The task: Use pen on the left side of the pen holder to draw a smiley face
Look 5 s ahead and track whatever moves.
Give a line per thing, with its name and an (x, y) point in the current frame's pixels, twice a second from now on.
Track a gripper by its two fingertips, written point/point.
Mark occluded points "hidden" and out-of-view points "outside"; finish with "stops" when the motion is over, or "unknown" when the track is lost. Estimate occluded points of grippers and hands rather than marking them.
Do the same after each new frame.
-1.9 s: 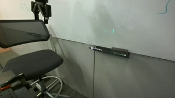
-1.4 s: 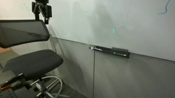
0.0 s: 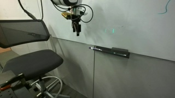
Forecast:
gripper: (78, 36)/(74, 32) (80, 39)/(79, 35) (85, 40)/(85, 36) (85, 45)/(86, 40) (89, 46)/(90, 42) (90, 48)/(92, 43) (90, 50)/(92, 46) (90, 51)/(92, 46) (90, 50)/(92, 46) (90, 50)/(92, 47) (91, 49)/(92, 48)

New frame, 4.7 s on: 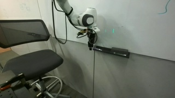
purple and white marker pen: (96, 49) (95, 48) (94, 47) (89, 44) (82, 40) (76, 34) (72, 28) (72, 24) (74, 20) (78, 21) (80, 21)
gripper: (91, 50)/(92, 48) (91, 49)/(92, 48) (90, 48)/(90, 47) (86, 44)/(87, 44) (78, 41)/(78, 41) (72, 35)/(72, 35) (68, 29)/(68, 29) (69, 25)/(68, 24) (73, 21)/(71, 21) (77, 22)/(75, 22) (81, 22)/(79, 22)

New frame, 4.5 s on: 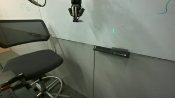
purple and white marker pen: (78, 21) (80, 21) (82, 21) (83, 21) (83, 22) (84, 22) (84, 20) (85, 19) (86, 20) (87, 21) (87, 22)
gripper: (78, 22)/(75, 22) (81, 22)/(79, 22) (83, 22)/(81, 22) (83, 24)/(81, 24) (83, 24)/(81, 24) (82, 23)/(80, 23) (83, 22)/(81, 22) (84, 21)/(82, 20) (85, 22)/(83, 22) (86, 23)/(84, 23) (86, 24)/(85, 24)

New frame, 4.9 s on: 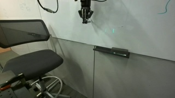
purple and white marker pen: (87, 22) (86, 24) (82, 26) (78, 27) (78, 26) (79, 26) (80, 27) (82, 28) (86, 28) (89, 28) (91, 27)
gripper: (86, 24)/(84, 24) (86, 26)/(84, 26) (82, 27)/(80, 27) (77, 28)/(76, 28) (78, 27)/(76, 27) (80, 27)/(78, 27) (81, 28)/(79, 28) (82, 29)/(80, 29) (85, 30)/(83, 30) (89, 30)/(87, 30) (92, 28)/(90, 28)

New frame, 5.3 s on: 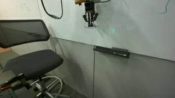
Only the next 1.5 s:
purple and white marker pen: (92, 25) (92, 25) (89, 26) (83, 26)
gripper: (92, 27)/(90, 27) (92, 26)/(90, 26) (89, 27)/(87, 27) (82, 27)/(80, 27)

